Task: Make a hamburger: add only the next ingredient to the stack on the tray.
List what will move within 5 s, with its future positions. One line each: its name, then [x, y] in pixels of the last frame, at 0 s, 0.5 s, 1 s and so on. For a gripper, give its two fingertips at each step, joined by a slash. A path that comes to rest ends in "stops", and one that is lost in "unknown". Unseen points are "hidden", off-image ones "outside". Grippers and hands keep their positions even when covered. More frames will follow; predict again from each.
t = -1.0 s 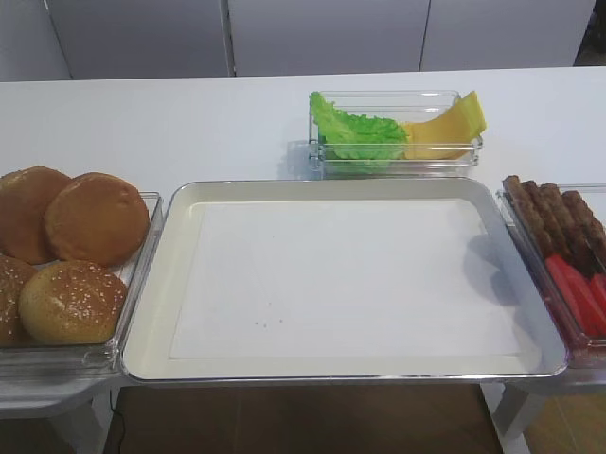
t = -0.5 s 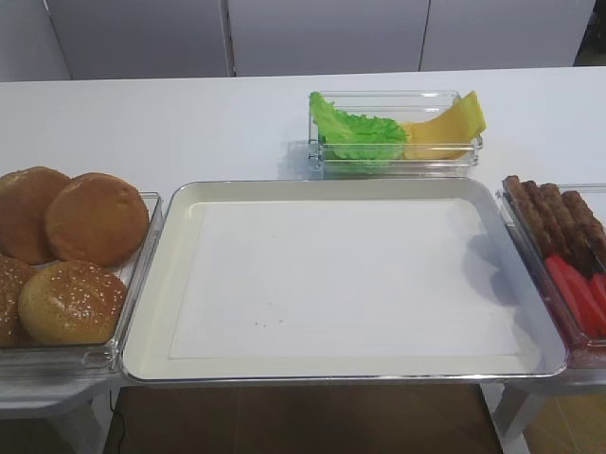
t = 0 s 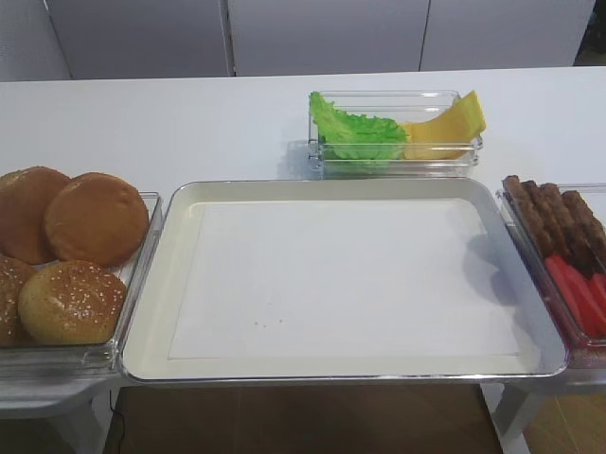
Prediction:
bottom bun half: [30, 215] [30, 215] [30, 215] [29, 215] [26, 214] [22, 212] [16, 173] [46, 81] [213, 178] [306, 223] [335, 232]
plain bun half: [97, 219] [97, 219] [97, 219] [95, 219] [92, 217] [89, 216] [91, 216] [80, 221] stops
black gripper: outside outside outside [28, 162]/[13, 145] [32, 180]/[20, 163] [34, 197]/[26, 178] [15, 157]/[9, 144] [39, 62]/[39, 44] [235, 177]/[232, 141] [350, 253]/[330, 201] [386, 288]/[354, 226]

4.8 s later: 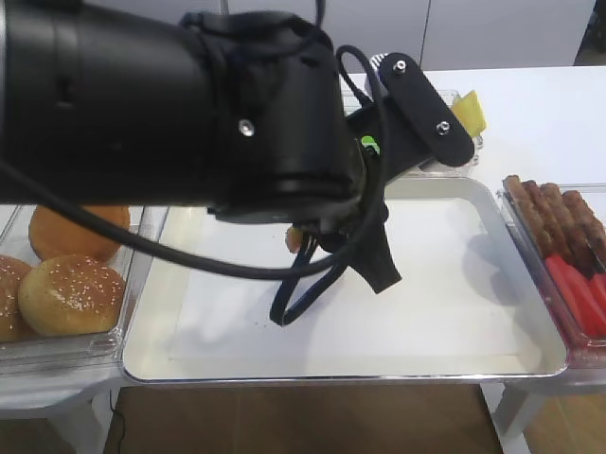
bottom bun half: [333, 229] [339, 238] [344, 246] [349, 255] [350, 263] [351, 271] stops
black gripper: [386, 284]/[352, 222] [386, 294]/[357, 232] [386, 304]/[361, 243] [387, 316]/[365, 254] [392, 332]/[367, 268] [397, 349]/[369, 283] [363, 309]/[357, 263] [243, 218]/[257, 176] [145, 156]/[150, 109] outside outside

